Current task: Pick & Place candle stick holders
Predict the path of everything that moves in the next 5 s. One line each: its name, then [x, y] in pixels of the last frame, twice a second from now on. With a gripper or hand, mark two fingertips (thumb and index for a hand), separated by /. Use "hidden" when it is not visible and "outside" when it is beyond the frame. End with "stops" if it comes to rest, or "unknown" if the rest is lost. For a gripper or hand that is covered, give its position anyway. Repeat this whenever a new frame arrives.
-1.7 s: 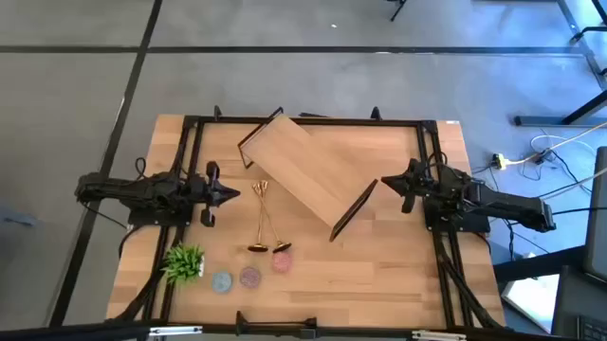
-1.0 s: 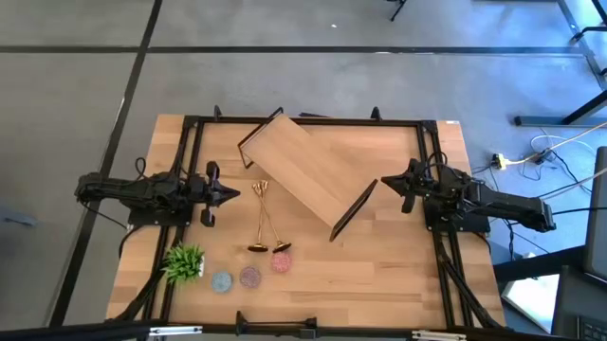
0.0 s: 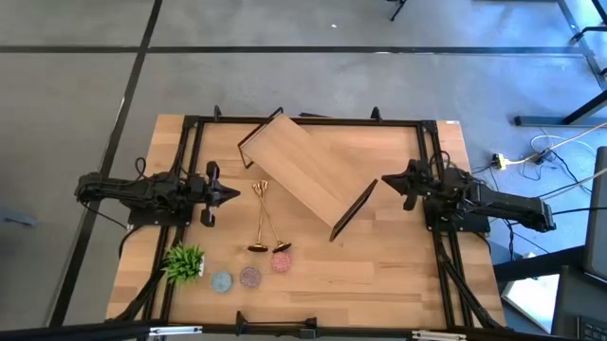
wooden shelf with black metal legs: [307, 172] [307, 172] [307, 172] [307, 172] [307, 172] [307, 172] [307, 172] [307, 172] [305, 168] [302, 163] [295, 157]
robot's left gripper: [241, 194]/[241, 195] [241, 194]/[241, 195] [241, 195]/[241, 195] [241, 194]/[241, 195] [225, 167]/[225, 167] [214, 163]/[214, 163] [236, 172]/[236, 173] [250, 176]/[250, 176] [253, 180]/[253, 180] stops
robot's right gripper: [382, 177]/[382, 177] [397, 154]/[397, 154] [429, 151]/[429, 151] [444, 135]/[444, 135] [350, 154]/[350, 154] [329, 179]/[329, 179] [322, 244]/[322, 244] [323, 274]/[323, 274] [319, 248]/[319, 248] [336, 226]/[336, 226] [334, 201]/[334, 201]

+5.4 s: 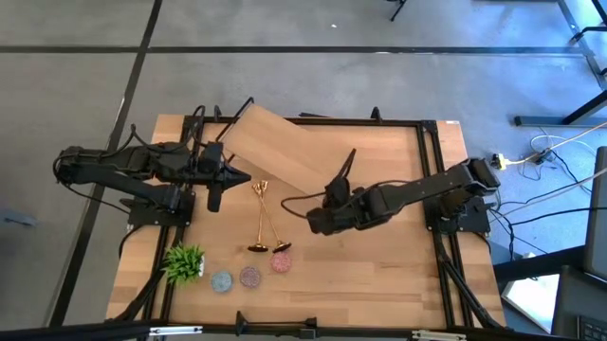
wooden shelf with black metal legs: [286, 152] [289, 149] [298, 141] [300, 139] [302, 138] [303, 136] [304, 132] stops
robot's left gripper: [252, 178]/[252, 179] [252, 177]/[252, 178] [252, 178]/[252, 178] [252, 175]/[252, 176] [252, 173]/[252, 173] [252, 175]/[252, 175] [252, 176]/[252, 176] [251, 176]/[251, 176] [219, 149]/[219, 149] [227, 146]/[227, 146] [239, 135]/[239, 135]
robot's right gripper: [323, 205]/[323, 205] [324, 193]/[324, 193] [348, 174]/[348, 174] [353, 159]/[353, 159] [336, 167]/[336, 167] [329, 172]/[329, 172] [336, 159]/[336, 159] [336, 156]/[336, 156] [314, 154]/[314, 154] [327, 182]/[327, 182] [343, 189]/[343, 189]

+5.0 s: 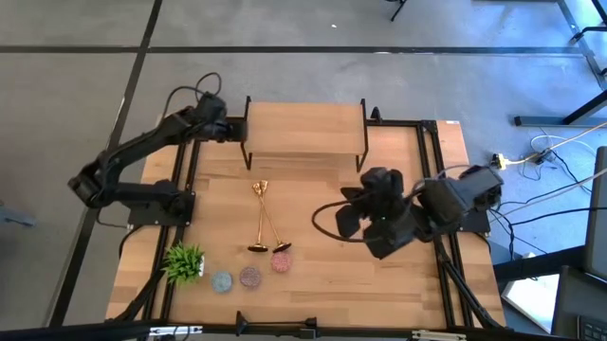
robot's left gripper: [240, 134]/[240, 134] [251, 134]/[252, 134] [237, 128]/[237, 128] [237, 147]/[237, 147] [235, 192]/[235, 192] [257, 214]/[257, 214] [279, 214]/[279, 214] [278, 202]/[278, 202] [271, 220]/[271, 220] [277, 276]/[277, 276] [282, 327]/[282, 327]
robot's right gripper: [344, 189]/[344, 189] [348, 194]/[348, 194] [348, 197]/[348, 197] [346, 202]/[346, 202] [325, 234]/[325, 234] [291, 272]/[291, 272] [329, 267]/[329, 267] [371, 250]/[371, 250] [380, 237]/[380, 237] stops

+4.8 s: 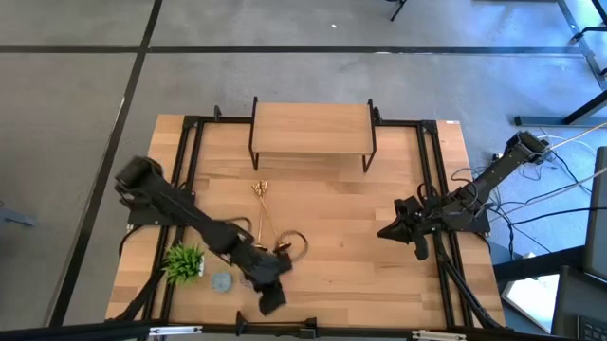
black candlestick holder: [276, 324] [276, 324] [276, 324] [276, 324] [276, 324] [276, 324] [276, 323] [276, 318] [276, 313] [289, 244] [319, 136]
robot's left gripper: [284, 307]/[284, 307] [276, 310]/[276, 310] [269, 333]/[268, 335] [274, 322]/[272, 335] [270, 314]/[268, 327] [270, 316]/[268, 328] [272, 319]/[271, 329] [269, 325]/[268, 334] [264, 321]/[264, 322] [295, 253]/[295, 253] [318, 135]/[318, 136]
robot's right gripper: [378, 235]/[378, 235] [376, 230]/[376, 228] [375, 224]/[375, 223] stops

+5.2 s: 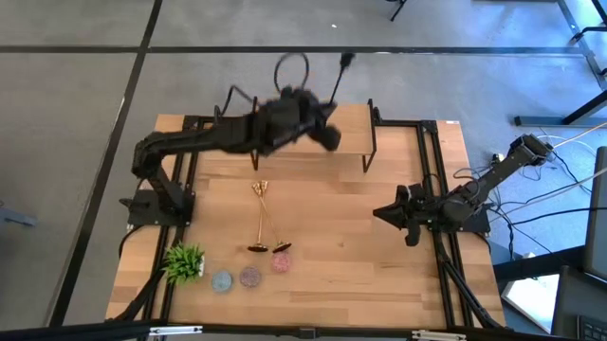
black candlestick holder: [334, 95] [347, 69] [340, 83] [307, 85] [297, 75] [307, 81] [318, 81] [321, 81] [320, 83] [319, 85] [320, 89]
robot's left gripper: [337, 102]/[337, 103] [351, 79]/[352, 79] [342, 96]/[342, 96] [315, 92]/[315, 92] [302, 83]/[302, 84] [315, 88]/[315, 88] [328, 89]/[328, 90] [327, 88]/[327, 88] [326, 90]/[326, 91] [325, 93]/[325, 93] [327, 97]/[327, 97]
robot's right gripper: [373, 212]/[373, 211] [374, 206]/[374, 205] [373, 193]/[373, 191] [358, 173]/[358, 171] [317, 158]/[317, 156] [318, 145]/[318, 145] [320, 141]/[320, 141] [321, 144]/[321, 144] [322, 141]/[322, 141] stops

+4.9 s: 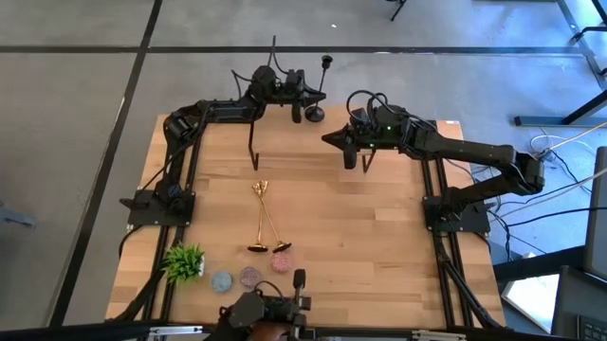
operator's hand: [288, 328]/[293, 296] [287, 324]/[291, 288] [288, 325]/[289, 281] [284, 328]/[284, 285] [276, 333]/[277, 288] [266, 337]/[268, 294] outside outside outside outside outside
robot's left gripper: [327, 97]/[327, 97] [325, 94]/[325, 95] [325, 95]/[325, 96] [322, 93]/[322, 98] [318, 97]/[319, 101] [310, 103]/[311, 108] [300, 120]/[299, 123] [300, 154]/[298, 156] [296, 200]/[297, 203] [271, 241]/[272, 246] [250, 266]/[251, 274]
robot's right gripper: [322, 137]/[322, 137] [322, 138]/[322, 138] [322, 138]/[322, 138] [322, 138]/[322, 138] [321, 140]/[321, 140] [321, 141]/[321, 141] [318, 154]/[318, 154] [319, 174]/[319, 174] [336, 194]/[336, 194] [337, 204]/[337, 204] [338, 209]/[338, 209]

